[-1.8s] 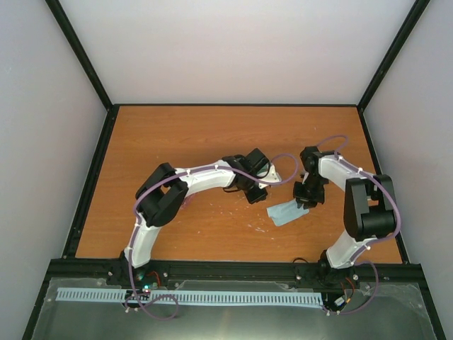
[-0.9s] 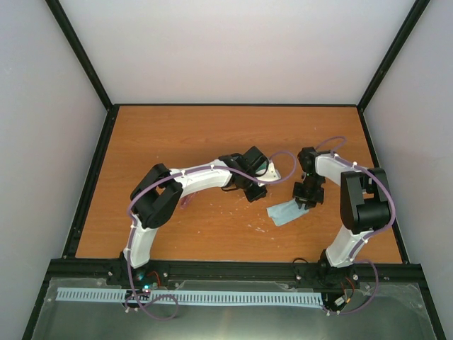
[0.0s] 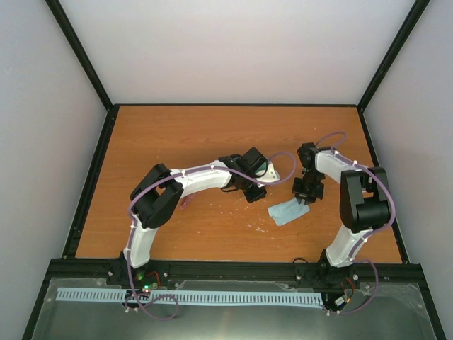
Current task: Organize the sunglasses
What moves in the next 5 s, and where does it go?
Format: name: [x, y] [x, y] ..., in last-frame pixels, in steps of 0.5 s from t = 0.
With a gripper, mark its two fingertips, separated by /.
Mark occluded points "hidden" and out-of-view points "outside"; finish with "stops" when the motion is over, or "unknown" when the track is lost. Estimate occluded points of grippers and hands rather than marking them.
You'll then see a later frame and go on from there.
robot's left gripper: [263, 196]/[264, 197] [264, 195]/[264, 197] [264, 195]/[264, 197] [264, 195]/[264, 197] [269, 203]/[270, 204] [272, 216]/[273, 220] stops
robot's right gripper: [300, 203]/[304, 204] [300, 203]/[303, 204] [300, 205]/[301, 205] [301, 206]/[302, 206] [302, 203]/[303, 203] [300, 205]/[303, 205] [302, 202]/[308, 203] [306, 211]/[308, 211] stops

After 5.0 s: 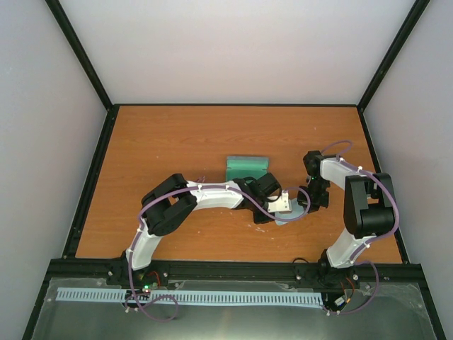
robot's left gripper: [273, 217]/[273, 217] [277, 216]/[277, 216] [273, 213]/[274, 220] [273, 214]/[274, 218] [274, 217]/[274, 218] [273, 218]/[273, 218] [279, 215]/[279, 215] [284, 225]/[284, 225] [279, 227]/[279, 227] [277, 220]/[278, 233] [276, 196]/[277, 202]
robot's right gripper: [306, 211]/[308, 212] [304, 211]/[308, 212] [305, 209]/[309, 210] [304, 208]/[308, 209] [304, 208]/[308, 209] [303, 207]/[310, 208] [306, 202]/[313, 204] [309, 204]/[316, 206] [311, 204]/[317, 206] [311, 204]/[317, 206] [311, 184]/[319, 187]

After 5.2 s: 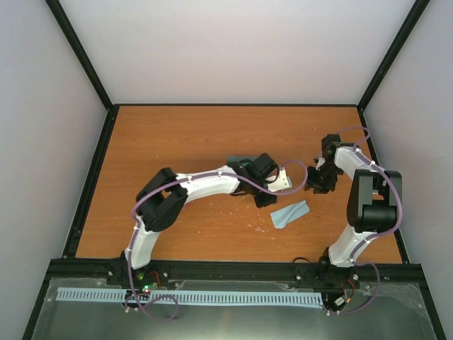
light blue cleaning cloth: [290, 214] [290, 214] [290, 214] [290, 214] [290, 213] [287, 209] [284, 205] [284, 205] [284, 205] [284, 203] [285, 200]
robot's left gripper: [274, 199]/[276, 203] [272, 210]/[274, 214] [273, 212]/[274, 215] [274, 216]/[274, 216] [272, 213]/[272, 213] [266, 199]/[266, 199] [268, 198]/[268, 198] [268, 198]/[268, 198] [268, 198]/[268, 198] [268, 197]/[268, 197] [270, 188]/[270, 188]
robot's right gripper: [305, 189]/[313, 192] [303, 190]/[311, 193] [302, 191]/[311, 194] [302, 193]/[311, 196] [301, 191]/[311, 194] [296, 190]/[306, 194] [295, 196]/[305, 200] [297, 200]/[305, 203] [300, 203]/[300, 204] [303, 192]/[303, 193] [300, 192]/[304, 193]

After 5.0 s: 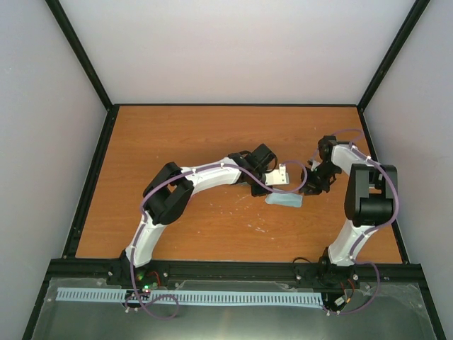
light blue cleaning cloth: [285, 200] [285, 199] [285, 199] [285, 199] [285, 199] [285, 199] [285, 197] [286, 194] [288, 176] [288, 173] [275, 191]
robot's left gripper: [270, 188]/[270, 188] [271, 189]/[271, 189] [270, 190]/[270, 190] [269, 191]/[269, 191] [269, 192]/[269, 192] [269, 192]/[269, 192] [269, 191]/[269, 191] [270, 190]/[270, 190] [278, 161]/[278, 161] [271, 171]/[271, 171] [270, 198]/[270, 198]
robot's right gripper: [299, 192]/[304, 194] [299, 196]/[303, 198] [299, 196]/[300, 197] [300, 190]/[300, 190] [299, 189]/[306, 191] [298, 192]/[304, 195] [297, 194]/[298, 195] [300, 187]/[301, 187] [303, 176]/[304, 176] [308, 168]/[308, 169] [304, 187]/[306, 188]

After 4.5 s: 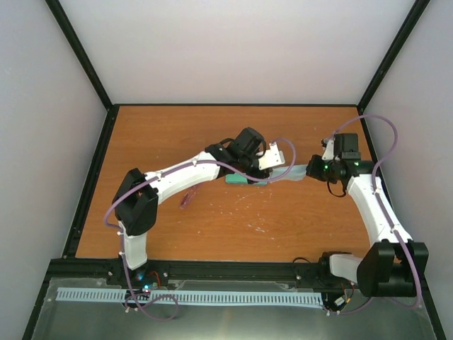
light blue cleaning cloth: [288, 173] [275, 191] [267, 204] [268, 207] [267, 202] [266, 193] [266, 195] [266, 195] [266, 195] [268, 194] [267, 187]
robot's left gripper: [271, 171]/[271, 171] [270, 198]/[270, 198] [276, 210]/[276, 210] [275, 215]/[275, 215] [262, 179]/[262, 179] [261, 183]/[261, 183] [261, 183]/[261, 183] [261, 183]/[261, 183] [261, 182]/[261, 182] [261, 181]/[261, 181] [255, 183]/[255, 183]
robot's right gripper: [308, 168]/[308, 169] [304, 187]/[306, 187] [306, 192]/[309, 193] [305, 194]/[307, 195] [301, 190]/[307, 193] [285, 191]/[292, 194] [274, 198]/[281, 200] [274, 203]/[280, 204] [276, 203]/[277, 203] [282, 197]/[282, 198] [280, 187]/[280, 187]

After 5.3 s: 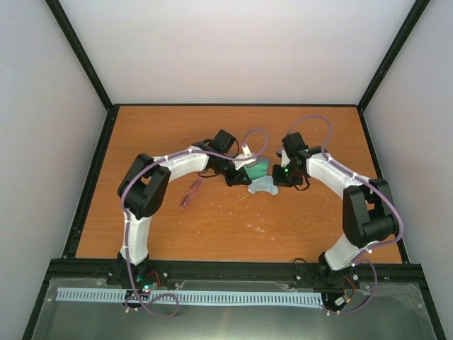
light blue cleaning cloth: [263, 185] [258, 185] [251, 180] [247, 176] [247, 175] [247, 174] [247, 171] [247, 170] [247, 173] [247, 175] hidden
robot's left gripper: [250, 182]/[250, 182] [245, 182]/[245, 182] [235, 175]/[235, 175] [232, 171]/[232, 171] [233, 170]/[233, 170] [229, 164]/[232, 169] [229, 166]/[230, 167] [230, 174]/[230, 174] [227, 166]/[229, 169] [200, 170]/[201, 171] [180, 185]/[184, 189]
robot's right gripper: [276, 183]/[276, 183] [271, 182]/[271, 182] [265, 176]/[266, 176] [262, 174]/[262, 174] [261, 172]/[261, 172] [260, 171]/[261, 171] [261, 170]/[266, 170] [264, 182]/[267, 181] [267, 176]/[272, 176] [269, 175]/[274, 176] [235, 179]/[244, 178]

